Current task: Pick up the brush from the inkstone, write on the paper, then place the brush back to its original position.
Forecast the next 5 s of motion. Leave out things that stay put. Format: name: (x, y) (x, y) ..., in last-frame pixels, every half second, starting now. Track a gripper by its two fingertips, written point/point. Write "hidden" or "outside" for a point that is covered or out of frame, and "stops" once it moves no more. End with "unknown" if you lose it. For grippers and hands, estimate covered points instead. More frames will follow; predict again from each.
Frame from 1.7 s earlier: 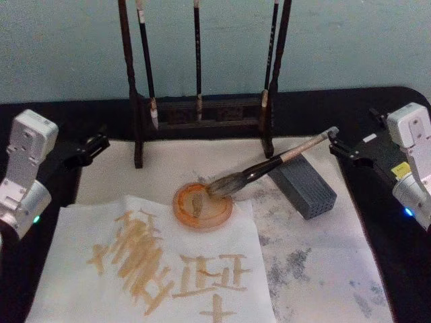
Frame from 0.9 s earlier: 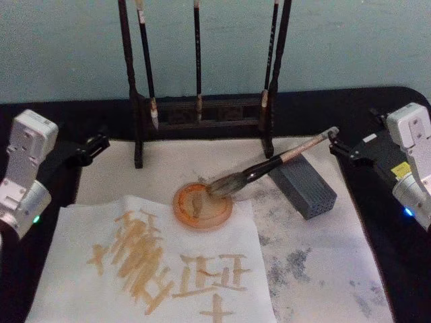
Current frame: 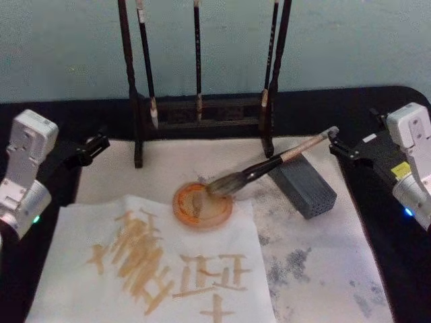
robot's right gripper: (332, 137)/(371, 115) (335, 133)/(376, 114) (353, 135)/(386, 140) (347, 133)/(360, 153) (331, 123)/(341, 146) (322, 117)/(335, 142) (319, 114)/(331, 139) (319, 113)/(331, 139) (321, 117)/(329, 134) (324, 124)/(327, 130) (325, 121)/(327, 126)

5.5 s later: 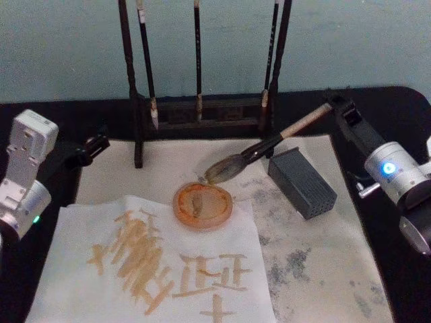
large calligraphy brush: (268, 143) (253, 134) (230, 146) (212, 171) (200, 202) (203, 210) (221, 203) (227, 187) (205, 181) (196, 193) (210, 195)
robot's right gripper: (328, 96)/(329, 101) (301, 68)/(305, 71) (238, 56)/(245, 54) (210, 101)/(217, 96) (189, 135)/(195, 129) (192, 145)/(199, 140) (217, 137)/(223, 131) (231, 119)/(238, 114) (200, 107)/(206, 102) (193, 126)/(199, 122) (209, 132)/(215, 128)

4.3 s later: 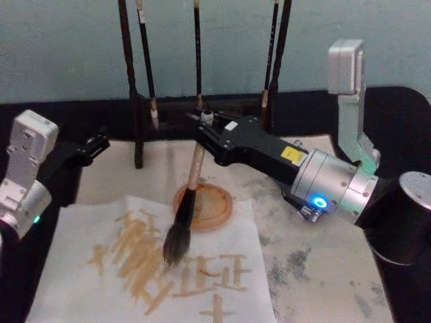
large calligraphy brush: (190, 192) (204, 194) (219, 195) (225, 182) (206, 179) (196, 191) (209, 197) (231, 193) (238, 184) (226, 177) (222, 173)
robot's right gripper: (191, 121)/(197, 116) (204, 132)/(210, 128) (222, 129)/(228, 125) (238, 118)/(244, 114) (204, 104)/(210, 100) (194, 126)/(201, 122) (212, 130)/(218, 126) (237, 131)/(243, 127) (247, 120)/(253, 116) (232, 110)/(239, 106) (232, 105)/(239, 101)

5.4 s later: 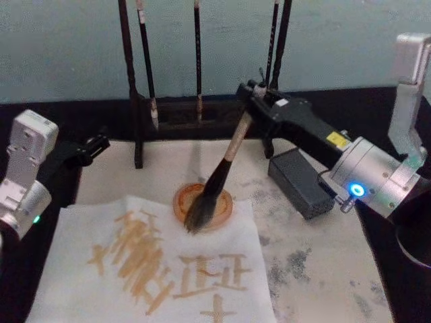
large calligraphy brush: (226, 163) (241, 146) (248, 153) (256, 159) (259, 164) (260, 168) (261, 171) stops
robot's right gripper: (245, 90)/(251, 88) (281, 71)/(286, 72) (310, 77)/(313, 81) (317, 102)/(319, 107) (318, 118)/(320, 124) (316, 126)/(318, 132) (318, 129)/(320, 134) (318, 130)/(320, 135) (316, 130)/(318, 135) (316, 128)/(319, 136) (313, 120)/(320, 143)

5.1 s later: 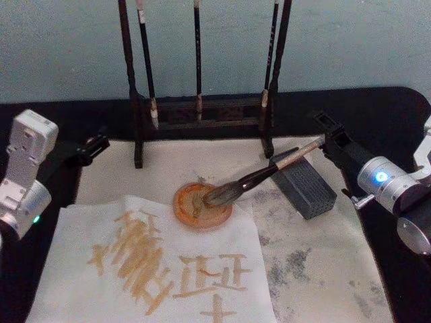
robot's right gripper: (313, 119)/(321, 144) (313, 118)/(323, 147) (325, 125)/(341, 153) (314, 118)/(350, 121) (295, 123)/(333, 117) (294, 132)/(334, 121) stops

